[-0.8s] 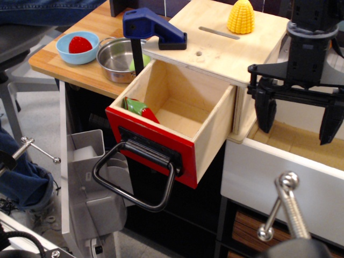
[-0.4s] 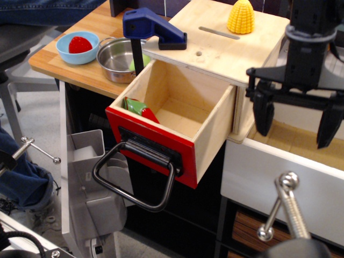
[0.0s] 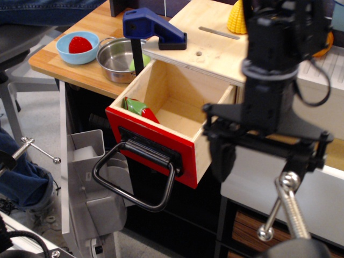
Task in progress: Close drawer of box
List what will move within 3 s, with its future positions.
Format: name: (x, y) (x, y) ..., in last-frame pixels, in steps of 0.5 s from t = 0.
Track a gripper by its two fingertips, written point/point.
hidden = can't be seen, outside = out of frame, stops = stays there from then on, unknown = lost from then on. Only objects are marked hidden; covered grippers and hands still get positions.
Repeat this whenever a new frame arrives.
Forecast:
red-fronted wooden drawer: (167, 128) (167, 128) (167, 128) (167, 128) (167, 128) (168, 127) (193, 97)
black gripper: (221, 181)/(285, 197) (152, 156)/(202, 174) (116, 135)/(159, 153) (113, 121)/(154, 137) (107, 141)/(149, 160) (120, 152)/(163, 171) (152, 115)/(198, 133)

